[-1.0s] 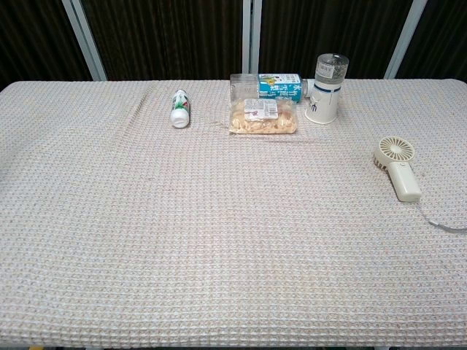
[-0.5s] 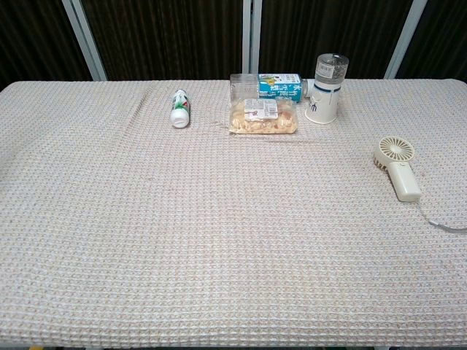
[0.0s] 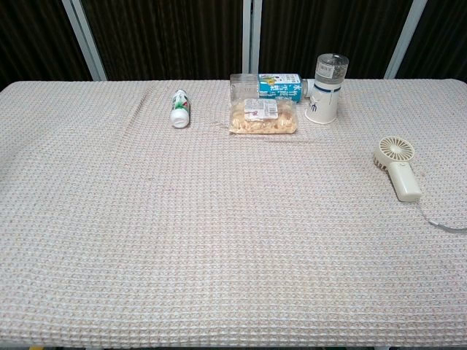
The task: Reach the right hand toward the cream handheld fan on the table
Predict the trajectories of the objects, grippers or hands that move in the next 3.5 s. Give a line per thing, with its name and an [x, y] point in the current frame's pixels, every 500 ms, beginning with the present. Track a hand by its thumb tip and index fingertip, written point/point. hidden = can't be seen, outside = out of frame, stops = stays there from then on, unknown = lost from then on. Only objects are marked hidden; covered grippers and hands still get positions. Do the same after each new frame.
black robot hand: outside outside outside [463, 149]/[443, 129] [446, 180]/[407, 157] [441, 187]/[403, 163] [439, 192]/[404, 165] [466, 131]/[439, 104]

